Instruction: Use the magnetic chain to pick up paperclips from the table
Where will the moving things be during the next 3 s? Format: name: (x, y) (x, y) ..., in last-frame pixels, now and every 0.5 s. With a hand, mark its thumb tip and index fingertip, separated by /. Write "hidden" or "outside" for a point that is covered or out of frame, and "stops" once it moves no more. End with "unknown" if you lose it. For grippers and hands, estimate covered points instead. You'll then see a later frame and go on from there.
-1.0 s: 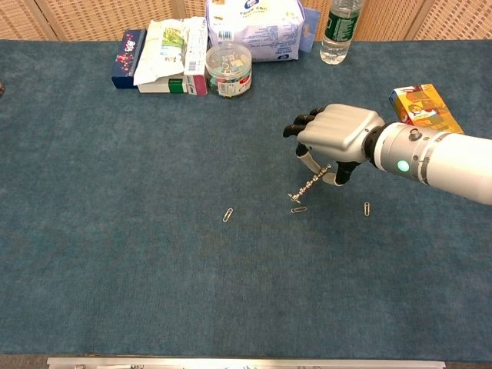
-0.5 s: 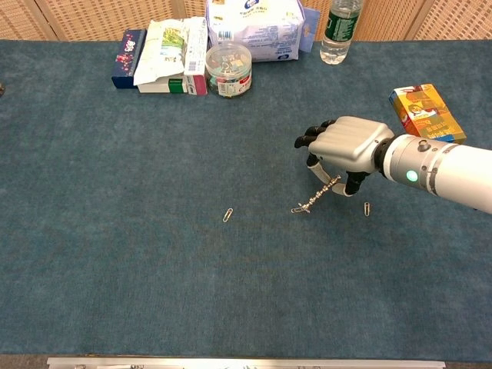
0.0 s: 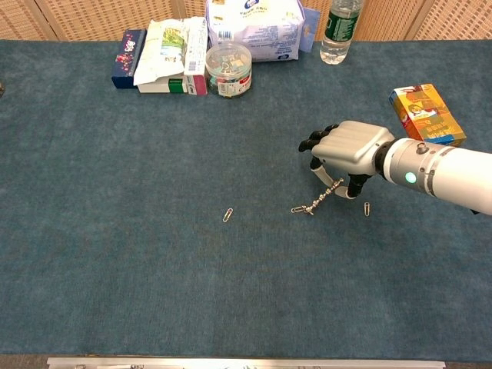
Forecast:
silver magnetic bead chain: (324, 196) (319, 188) (320, 166) (336, 137) (354, 139) stops
metal paperclip: (299, 209) (296, 201) (301, 178) (314, 147) (320, 137) (317, 154) (317, 154)
silver five-fingered robot hand: (337, 191)/(332, 184) (333, 183)/(328, 177) (335, 161)/(330, 155) (351, 132)/(343, 120) (372, 126)/(347, 84) (390, 115)/(360, 52) outside

